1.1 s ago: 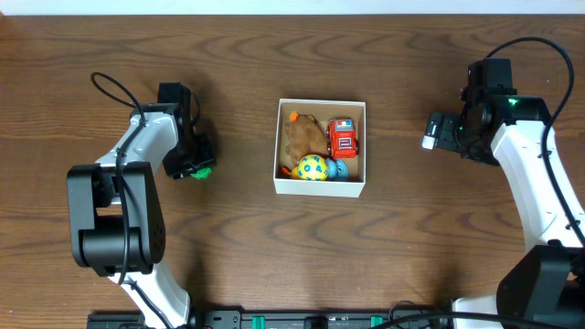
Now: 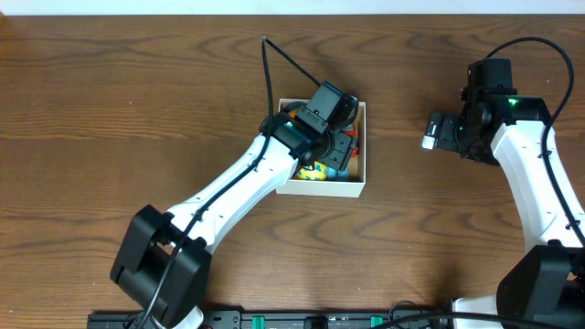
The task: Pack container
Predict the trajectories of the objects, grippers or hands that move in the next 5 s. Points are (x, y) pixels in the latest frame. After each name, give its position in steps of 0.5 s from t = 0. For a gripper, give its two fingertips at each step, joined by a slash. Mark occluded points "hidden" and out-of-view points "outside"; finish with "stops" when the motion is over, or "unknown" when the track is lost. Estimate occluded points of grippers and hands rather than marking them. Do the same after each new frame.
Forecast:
robot's left gripper: (321, 138)/(347, 150) (264, 108)/(310, 118) (159, 99)/(208, 90) (146, 125)/(198, 115) (143, 208)/(195, 201) (143, 213)/(195, 206) stops
robot's right gripper: (429, 139)/(475, 151) (428, 135)/(474, 146) (392, 95)/(439, 95) (415, 90)/(468, 93) (430, 160)/(483, 169) (429, 191)/(480, 200) (429, 198)/(480, 207) (421, 190)/(469, 192) (409, 188)/(458, 180) stops

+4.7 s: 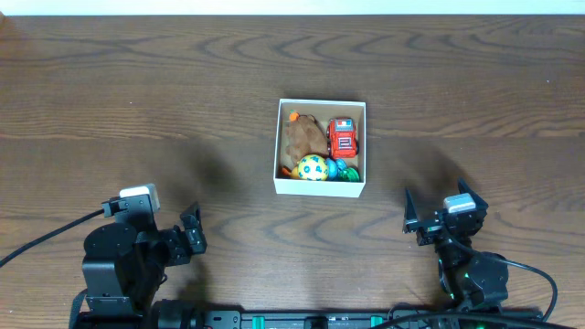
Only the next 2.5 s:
robot's left gripper: (143, 214)/(195, 207) (144, 217)/(195, 209) (151, 198)/(203, 200) (166, 179)/(215, 187) stops

